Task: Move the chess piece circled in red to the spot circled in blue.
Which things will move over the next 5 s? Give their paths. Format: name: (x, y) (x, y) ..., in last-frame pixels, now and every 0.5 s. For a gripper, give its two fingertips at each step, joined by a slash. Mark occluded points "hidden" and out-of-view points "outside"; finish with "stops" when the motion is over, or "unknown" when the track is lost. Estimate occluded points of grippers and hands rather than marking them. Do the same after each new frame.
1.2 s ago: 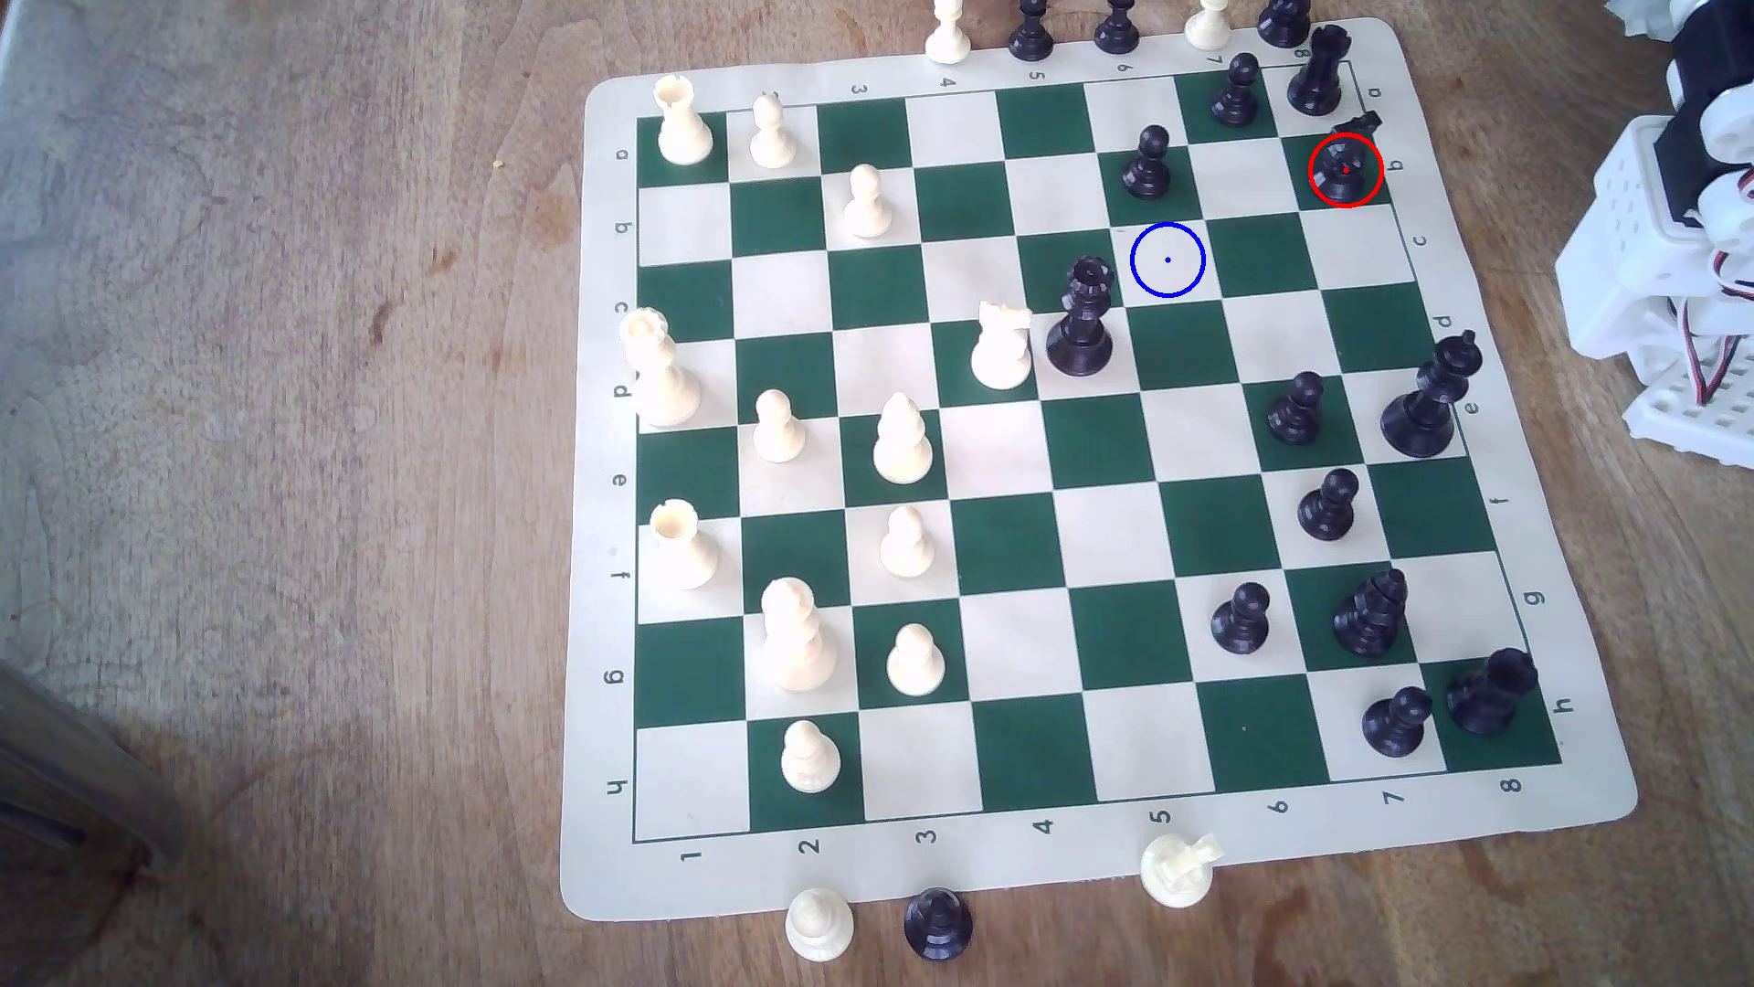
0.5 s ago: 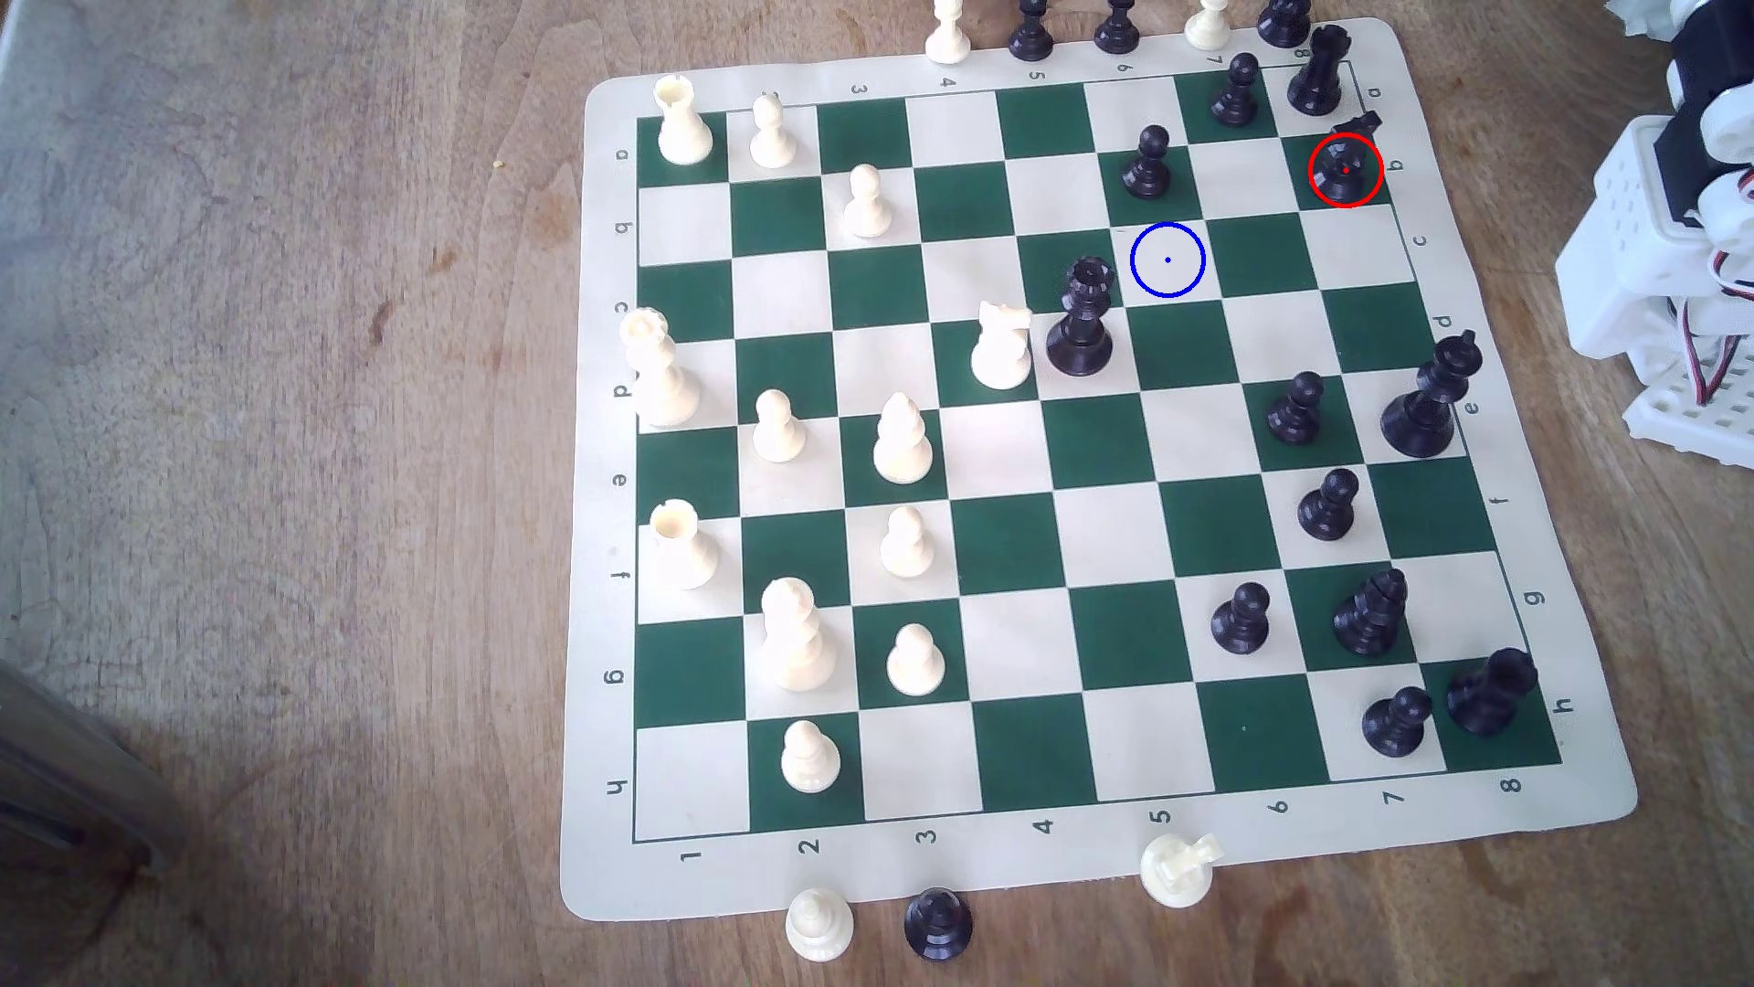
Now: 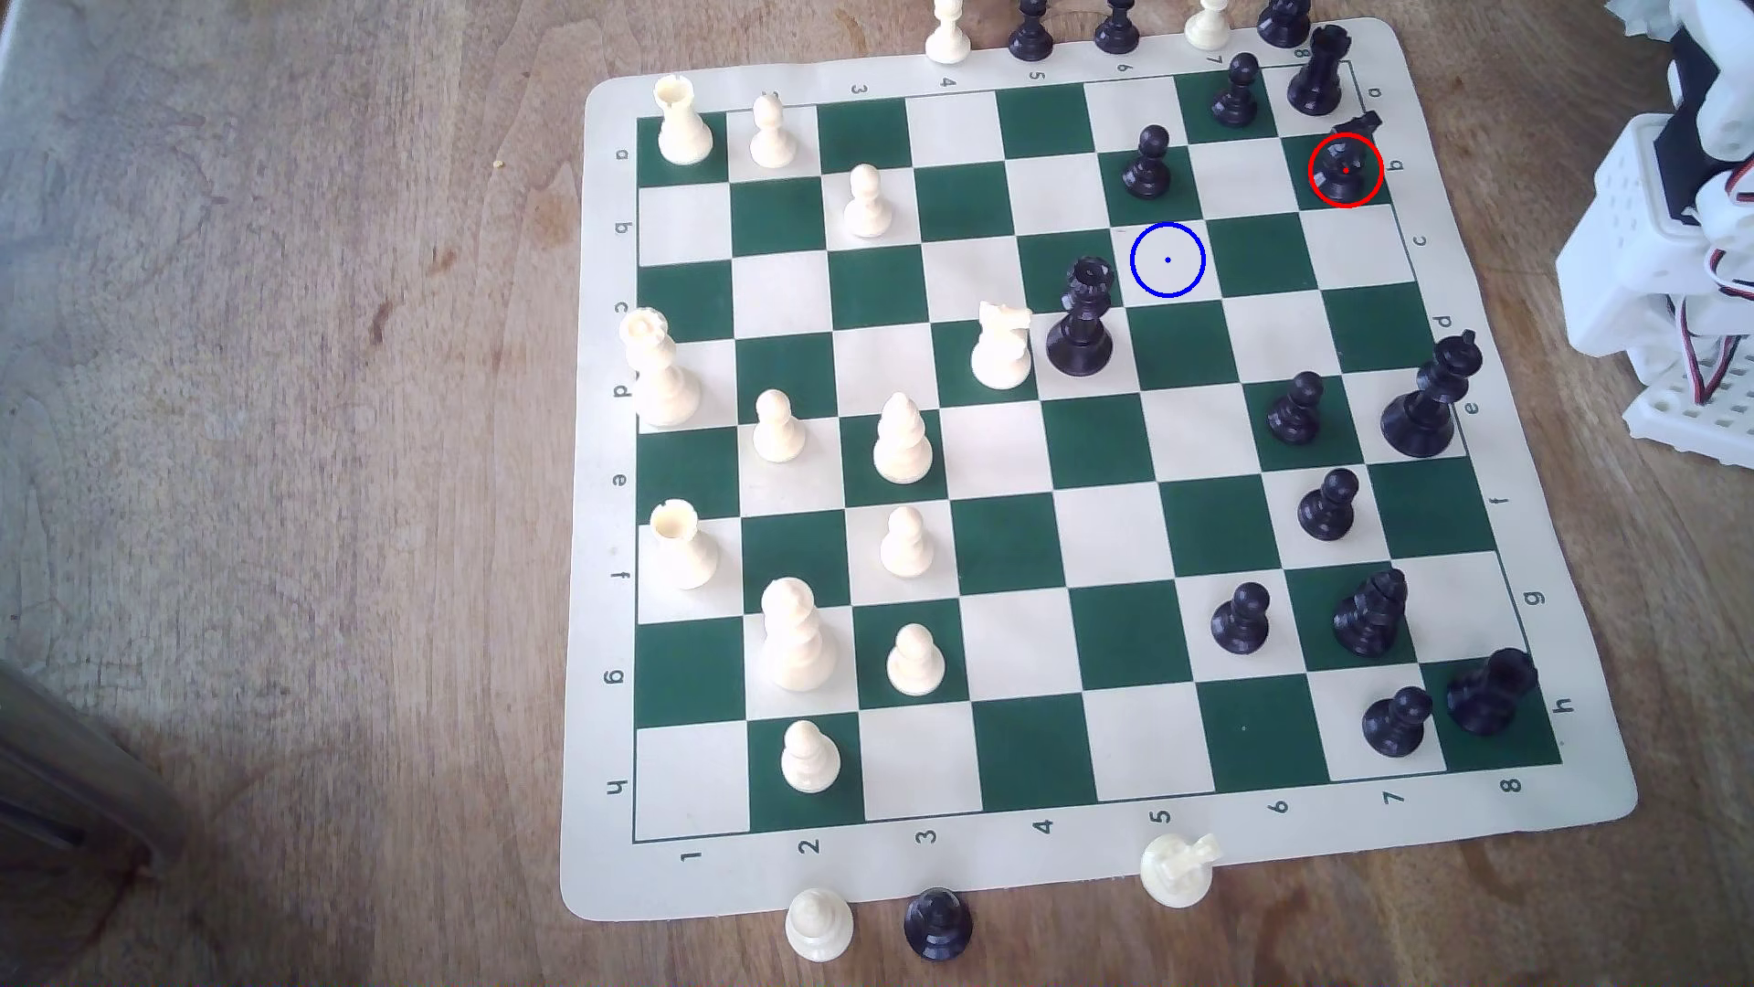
black chess knight: (1346, 156) (1346, 156) (1346, 156) (1346, 156) (1346, 156) (1346, 156) (1340, 154) (1343, 145) (1335, 85) (1217, 162) (1182, 219)
gripper: outside outside (1292, 69)/(1294, 64) (1355, 111)/(1359, 96) (1343, 148)/(1351, 119) (1344, 152)/(1352, 126) (1330, 149)/(1337, 128) (1336, 154)/(1338, 148) (1335, 98)/(1336, 92) (1215, 174)/(1216, 168) (1175, 228)/(1176, 221)

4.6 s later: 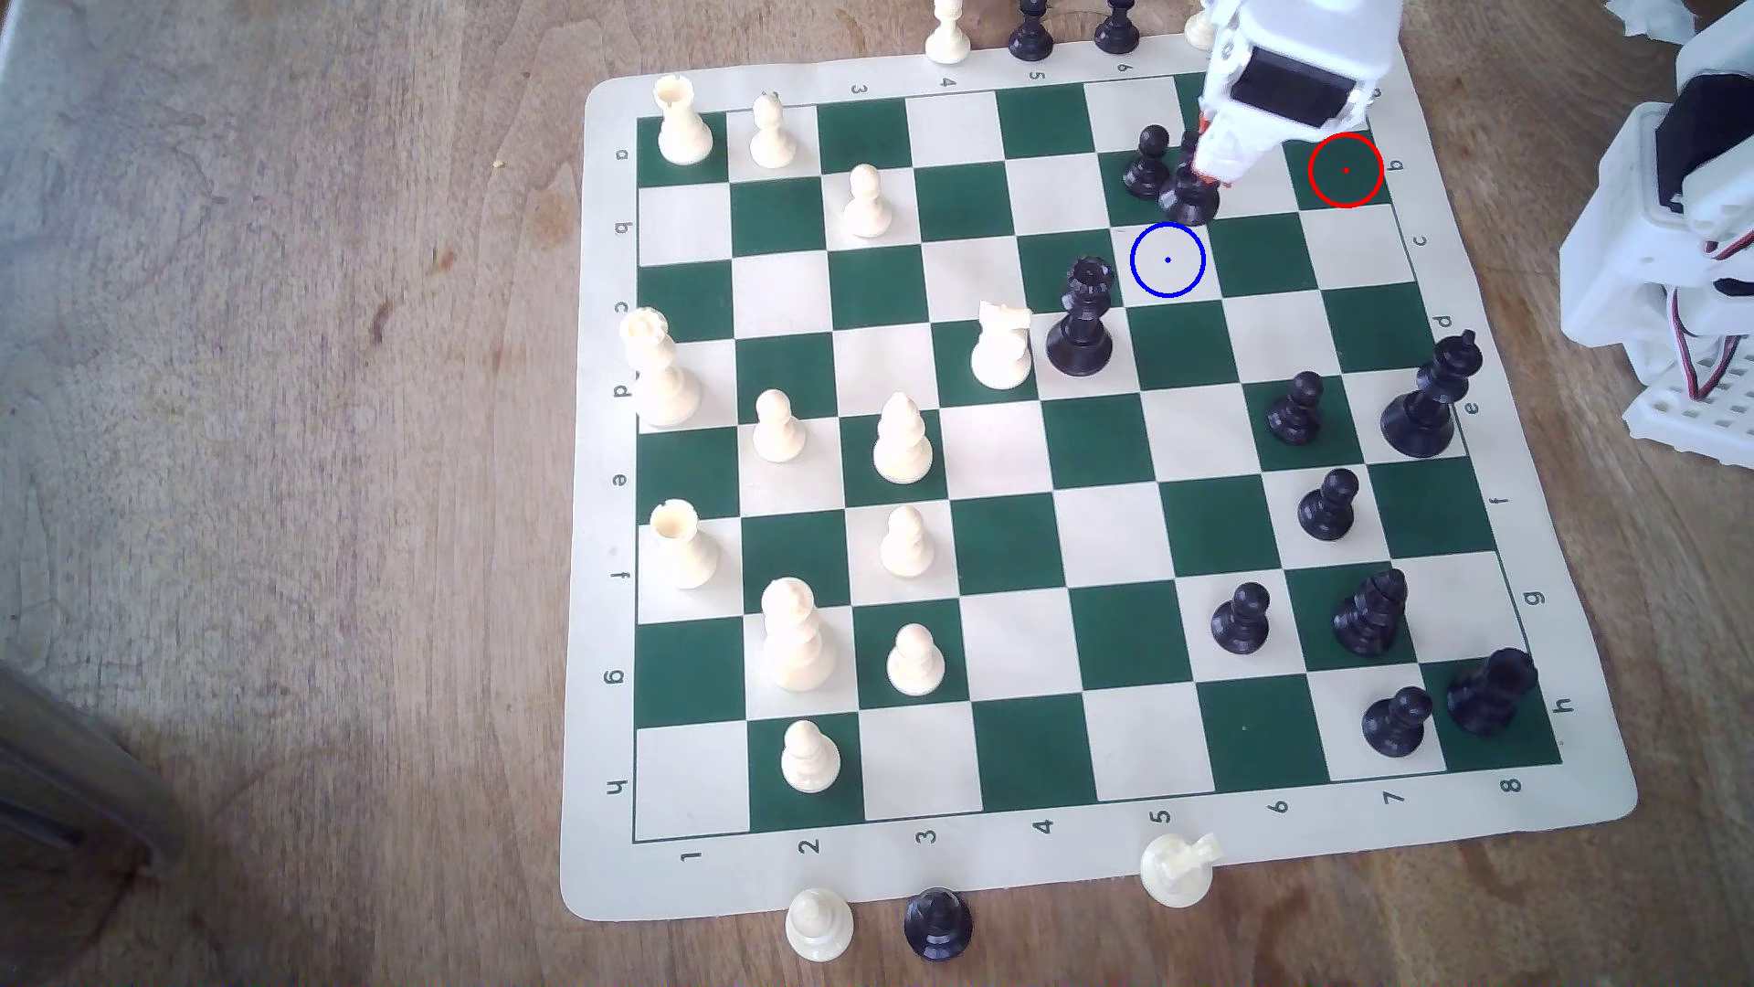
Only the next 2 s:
black chess knight: (1198, 175) (1179, 230) (1172, 242) stops
gripper: (1201, 191)/(1201, 184) (1176, 244)/(1177, 237) (1166, 253)/(1167, 246) (1174, 258)/(1176, 239) (1206, 259)/(1209, 230)

